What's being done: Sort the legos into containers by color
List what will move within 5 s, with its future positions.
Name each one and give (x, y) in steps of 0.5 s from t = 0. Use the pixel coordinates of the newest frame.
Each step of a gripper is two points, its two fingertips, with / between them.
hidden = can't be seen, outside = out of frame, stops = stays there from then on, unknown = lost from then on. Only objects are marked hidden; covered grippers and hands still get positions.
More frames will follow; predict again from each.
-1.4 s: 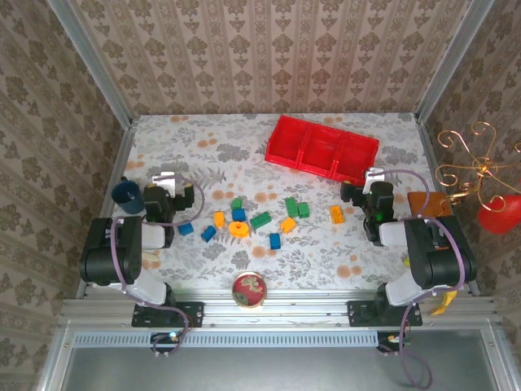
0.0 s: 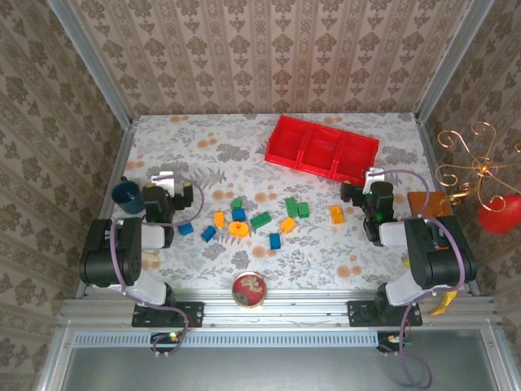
red three-compartment tray: (322, 151) (322, 151) (322, 151) (322, 151) (321, 151) (319, 151) (298, 155) (280, 160) (275, 161) stops
robot's left gripper: (157, 184)/(185, 184) (150, 178)/(180, 177) (145, 178)/(176, 176) (145, 178)/(176, 176) (145, 180)/(176, 178) (146, 180)/(176, 178) (145, 180)/(176, 178) (142, 180)/(172, 176) (141, 189)/(170, 180) (145, 207)/(171, 193) (165, 226)/(192, 215)
robot's right gripper: (349, 182)/(376, 182) (349, 177)/(377, 178) (348, 175)/(377, 176) (336, 155)/(364, 157) (328, 157)/(350, 161) (326, 160)/(339, 162) (315, 166)/(321, 166) (293, 172)/(300, 172) (286, 174)/(300, 175) (284, 166)/(307, 167) (293, 179)/(320, 179)

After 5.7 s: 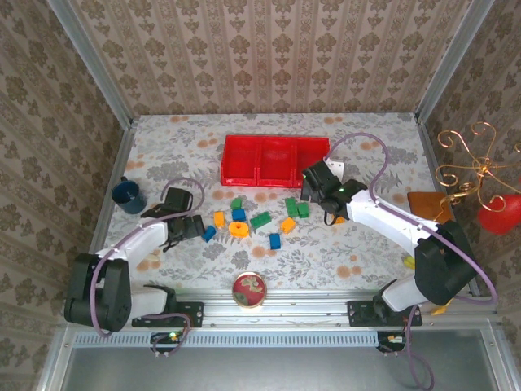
robot's left gripper: (170, 236)/(196, 228) (174, 232)/(196, 226) (176, 231)/(189, 226) (186, 216)/(198, 213) (214, 167)/(225, 166) (232, 154)/(243, 155) (229, 155)/(245, 156) (210, 155)/(237, 154) (181, 183)/(211, 178) (167, 196)/(196, 187) (168, 197)/(196, 187)
robot's right gripper: (312, 188)/(342, 192) (312, 188)/(342, 192) (311, 189)/(342, 193) (313, 190)/(343, 195) (317, 192)/(347, 198) (320, 194)/(350, 201) (317, 195)/(345, 202) (310, 202)/(333, 206) (299, 206)/(320, 208) (292, 208)/(313, 209) (294, 210)/(311, 211)

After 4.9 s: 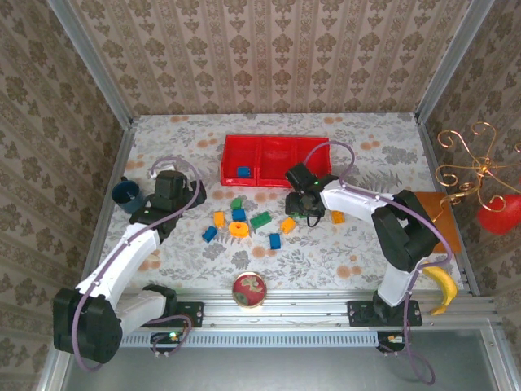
small green lego brick: (303, 209) (303, 209) hidden hidden hidden hidden hidden (269, 172) stops
robot's right gripper: (293, 209)/(311, 210) (298, 210)/(312, 211) (305, 213)/(316, 214) (304, 213)/(316, 214) (306, 213)/(315, 213) (299, 201)/(307, 201) (274, 169)/(282, 168) (268, 165)/(279, 163) (271, 168)/(285, 165) (292, 180)/(311, 178) (325, 206)/(347, 207)

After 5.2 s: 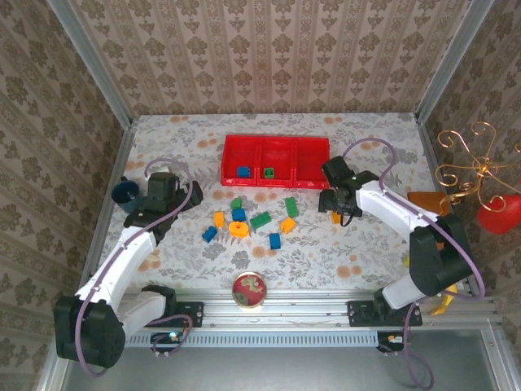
orange lego brick: (336, 214) (336, 214) (335, 214) (331, 212) (324, 191) (315, 167) (311, 163) (311, 165) hidden hidden hidden
robot's left gripper: (165, 199)/(193, 189) (166, 199)/(194, 189) (166, 200)/(194, 189) (166, 200)/(194, 189) (167, 200)/(195, 190) (168, 201)/(195, 190) (169, 202)/(196, 192) (170, 203)/(197, 193) (172, 214)/(199, 205) (178, 227)/(206, 220) (186, 237)/(214, 234)
robot's right gripper: (327, 207)/(350, 209) (329, 216)/(349, 217) (327, 213)/(339, 214) (328, 211)/(336, 212) (319, 188)/(328, 189) (311, 160)/(319, 160) (306, 156)/(315, 156) (303, 158)/(316, 157) (299, 158)/(317, 156) (302, 172)/(331, 173) (311, 180)/(340, 184)

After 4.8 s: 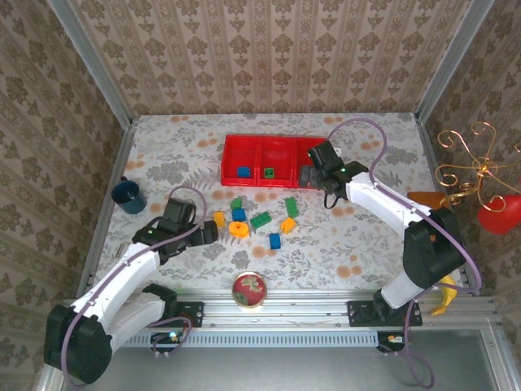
blue lego brick: hidden (208, 234) hidden hidden hidden hidden hidden hidden hidden hidden (243, 156)
robot's left gripper: (183, 235)/(211, 230) (191, 241)/(218, 240) (194, 243)/(215, 243) (199, 232)/(216, 232) (205, 230)/(212, 230) (204, 227)/(210, 226) (201, 216)/(207, 215) (208, 193)/(214, 193) (228, 162)/(233, 162) (238, 156)/(244, 157) (237, 146)/(247, 147)
robot's right gripper: (308, 177)/(337, 181) (314, 181)/(343, 187) (316, 185)/(346, 191) (318, 185)/(347, 191) (318, 185)/(347, 191) (320, 185)/(350, 191) (322, 184)/(352, 192) (321, 182)/(351, 190) (310, 190)/(339, 195) (294, 200)/(318, 202) (287, 203)/(307, 204)

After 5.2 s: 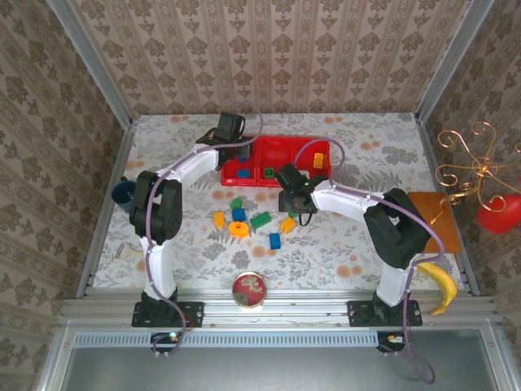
long green lego brick: (291, 207) (291, 207) (292, 207) (292, 208) (293, 207) hidden hidden hidden hidden hidden (281, 170)
robot's left gripper: (235, 145)/(248, 145) (221, 144)/(248, 145) (202, 162)/(231, 160) (192, 179)/(220, 175) (187, 183)/(215, 177) (183, 184)/(211, 177) (182, 185)/(209, 178) stops
robot's right gripper: (287, 205)/(306, 205) (285, 204)/(302, 204) (285, 208)/(301, 207) (289, 209)/(299, 208) (290, 208)/(298, 208) (291, 198)/(299, 198) (280, 173)/(289, 173) (271, 162)/(279, 161) (272, 160)/(280, 159) (273, 162)/(284, 160) (273, 161)/(288, 158)

